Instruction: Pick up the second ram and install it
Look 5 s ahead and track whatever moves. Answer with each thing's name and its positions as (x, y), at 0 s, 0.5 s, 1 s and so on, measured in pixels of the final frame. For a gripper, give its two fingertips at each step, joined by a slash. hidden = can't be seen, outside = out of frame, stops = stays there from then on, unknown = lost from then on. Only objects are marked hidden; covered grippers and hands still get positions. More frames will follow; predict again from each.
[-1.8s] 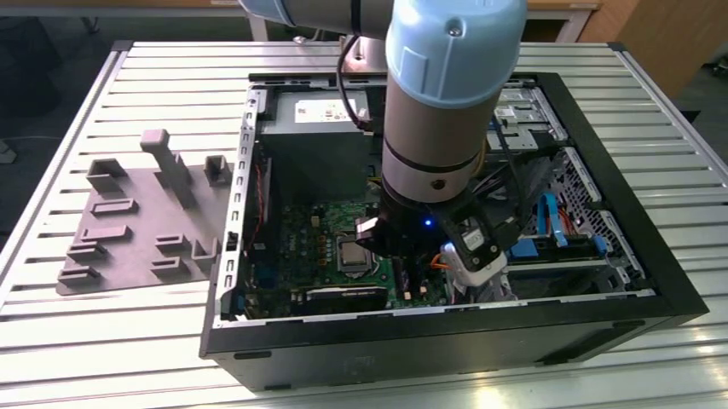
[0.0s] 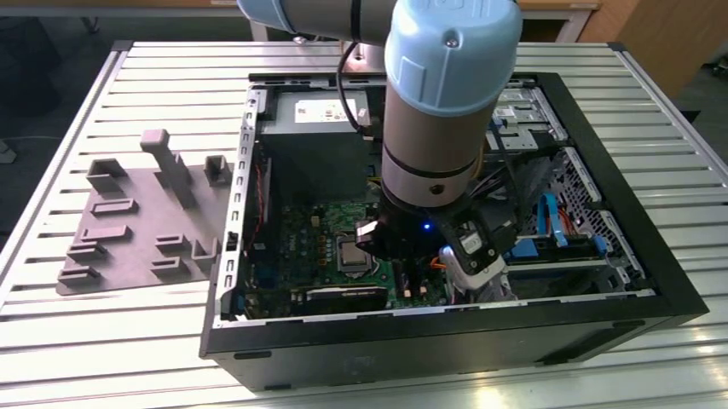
gripper: (408, 270)/(408, 270) (408, 270)/(408, 271) (408, 271)/(407, 271) (408, 271)/(407, 271) (408, 270)/(408, 270) (409, 267)/(409, 267) (410, 264)/(410, 264) (410, 263)/(410, 263) (410, 262)/(410, 262) (410, 259)/(409, 259) (409, 254)/(408, 254)

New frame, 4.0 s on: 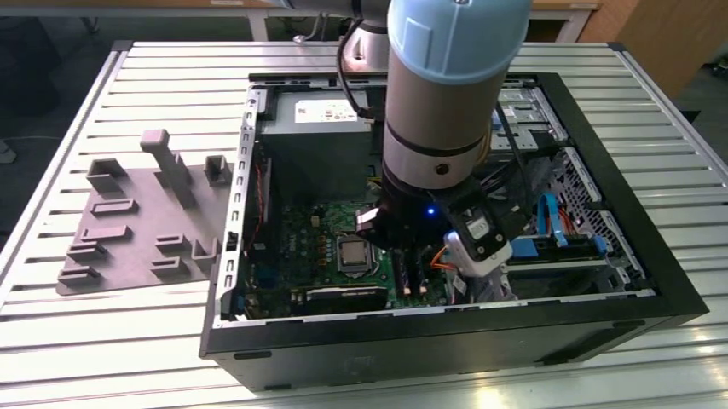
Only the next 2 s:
gripper: (410, 262)/(410, 262) (410, 259)/(409, 259) (409, 254)/(408, 254) (408, 248)/(407, 248) (407, 243)/(406, 243)

